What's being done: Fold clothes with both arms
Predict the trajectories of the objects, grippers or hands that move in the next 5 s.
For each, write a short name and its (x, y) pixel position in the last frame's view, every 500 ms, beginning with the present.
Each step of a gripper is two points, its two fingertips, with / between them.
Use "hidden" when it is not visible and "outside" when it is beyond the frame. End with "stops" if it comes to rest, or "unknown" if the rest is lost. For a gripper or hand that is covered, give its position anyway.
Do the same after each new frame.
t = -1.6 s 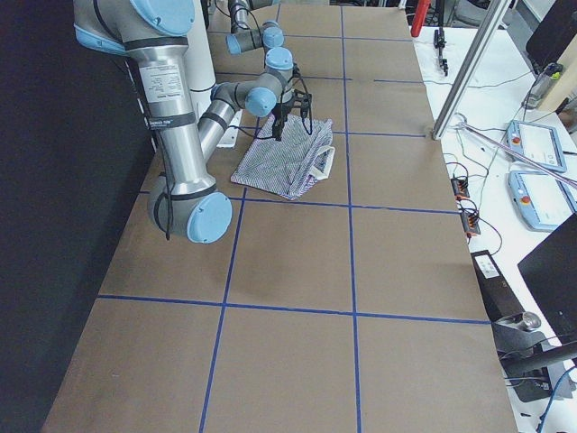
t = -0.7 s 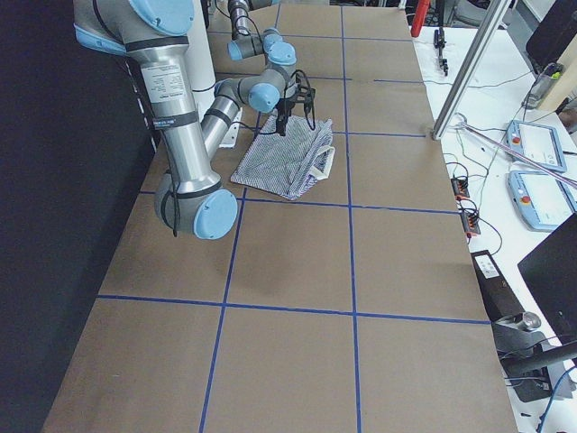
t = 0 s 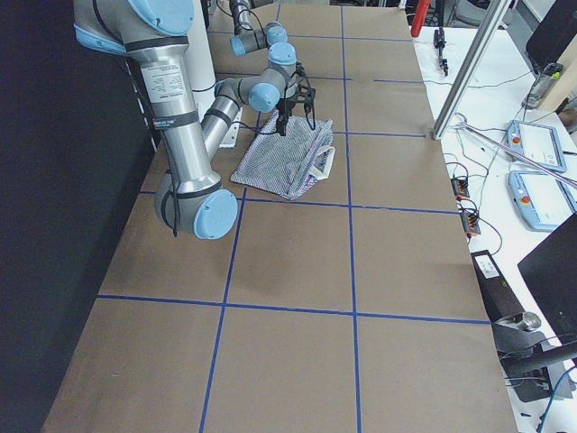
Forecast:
striped polo shirt: (288, 155) (302, 145) (317, 135) (328, 128) (332, 128) stops
robot's left gripper: (283, 110)/(283, 110) (306, 101)/(306, 101) (341, 97)/(342, 97) (373, 97)/(373, 97) (384, 96)/(385, 101) (379, 85)/(381, 96) (360, 75)/(361, 84) (343, 62)/(343, 70) (339, 58)/(338, 65) stops
robot's right gripper: (289, 117)/(283, 135) (290, 117)/(284, 135) (294, 117)/(289, 136) (296, 118)/(291, 137) (299, 121)/(294, 138) (305, 122)/(301, 139) (309, 124)/(309, 140) (302, 117)/(304, 129) (294, 122)/(295, 133) (288, 127)/(291, 137) (286, 130)/(289, 140)

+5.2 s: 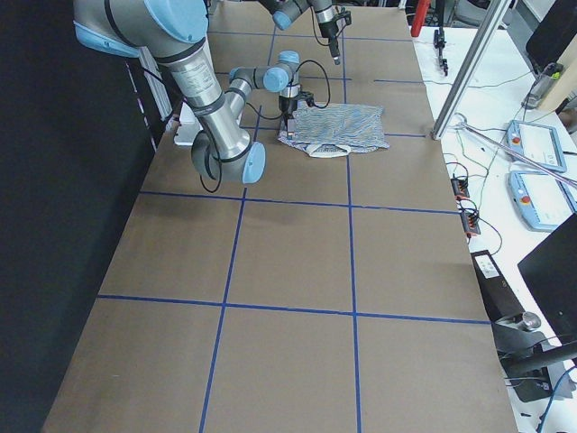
robot's right gripper: (286, 131)/(289, 140) (287, 133)/(290, 142) (289, 137)/(292, 146) (292, 146)/(295, 155) (293, 149)/(296, 159) (302, 132)/(307, 143) (306, 136)/(312, 146) (305, 140)/(310, 150) (304, 138)/(310, 148) (303, 140)/(308, 150) (302, 142)/(307, 152)

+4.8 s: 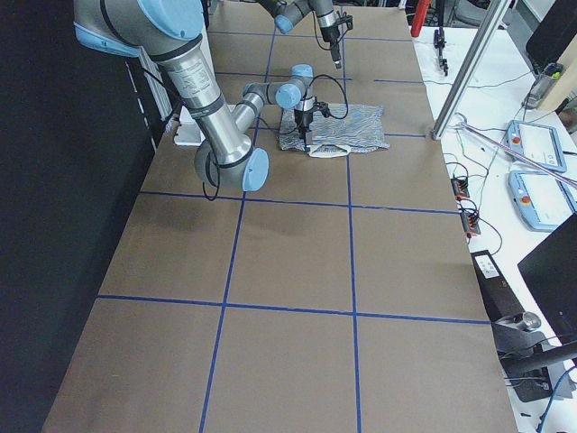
robot's right gripper: (302, 142)/(307, 152) (302, 142)/(307, 152) (302, 143)/(307, 153) (304, 143)/(309, 153) (306, 145)/(311, 155) (309, 148)/(314, 159) (331, 129)/(336, 140) (341, 133)/(347, 144) (343, 146)/(348, 156) (353, 154)/(359, 165) (349, 133)/(355, 146)

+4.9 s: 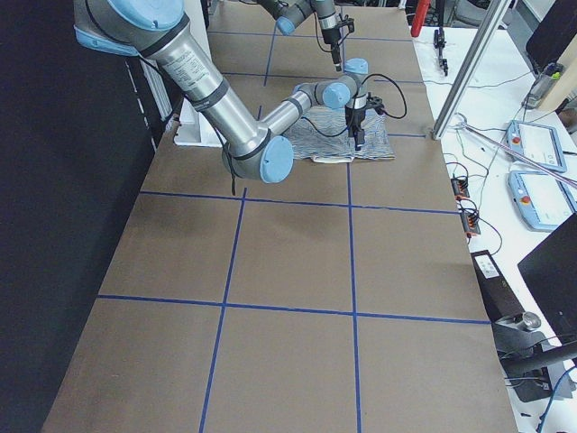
robot's left gripper: (339, 65)/(338, 73) (321, 79)/(326, 85) (299, 95)/(308, 103) (290, 100)/(299, 109) (288, 101)/(297, 110) (288, 105)/(295, 111) (291, 109)/(292, 110) (291, 108)/(292, 108) (294, 104)/(294, 104) stops
robot's right gripper: (351, 138)/(357, 150) (339, 121)/(343, 136) (327, 117)/(329, 134) (327, 115)/(328, 132) (328, 115)/(329, 132) (328, 115)/(329, 132) (328, 115)/(330, 132) (327, 117)/(327, 134) (313, 116)/(303, 130) (300, 127)/(286, 138) (297, 138)/(282, 148)

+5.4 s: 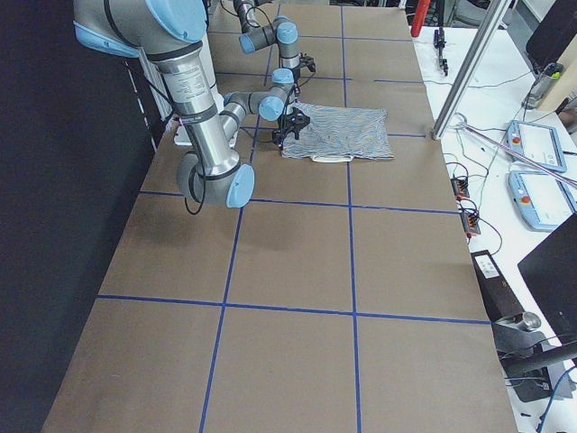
striped polo shirt: (337, 133) (337, 133) (337, 133) (337, 133) (337, 133) (336, 132) (326, 128) (322, 126) (320, 125) (319, 124) (326, 124)
robot's left gripper: (294, 103)/(294, 104) (294, 104)/(295, 104) (294, 104)/(294, 104) (294, 104)/(294, 104) (294, 104)/(294, 105) (293, 103)/(294, 103) (276, 99)/(276, 99) (264, 93)/(264, 93) (273, 93)/(273, 93) (277, 93)/(277, 94) (296, 91)/(296, 91)
robot's right gripper: (296, 139)/(282, 149) (293, 143)/(284, 150) (293, 144)/(284, 149) (293, 143)/(284, 148) (290, 144)/(289, 145) (290, 143)/(290, 143) (285, 134)/(284, 134) (274, 131)/(273, 132) (276, 128)/(275, 128) (284, 125)/(283, 125) (305, 124)/(304, 125)

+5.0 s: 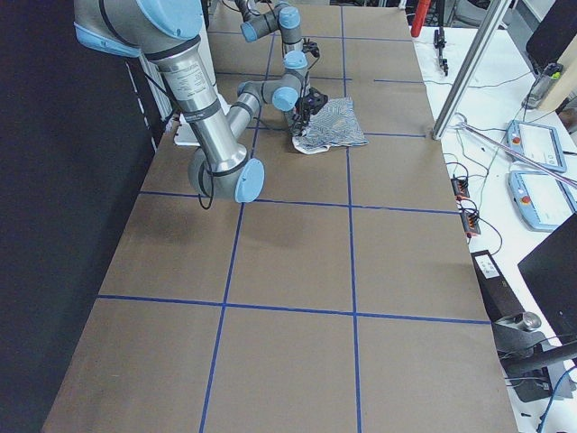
robot's left gripper: (299, 91)/(300, 91) (347, 77)/(350, 81) (353, 67)/(358, 77) (360, 55)/(364, 65) (370, 18)/(372, 28) outside/(352, 7) outside outside outside stops
robot's right gripper: (308, 124)/(308, 125) (359, 128)/(357, 131) (375, 122)/(367, 137) (388, 121)/(385, 138) (407, 168)/(413, 188) (396, 246)/(408, 276) (360, 270)/(370, 304) (347, 266)/(356, 299) (343, 259)/(346, 291) (338, 262)/(340, 293) (331, 274)/(333, 306)

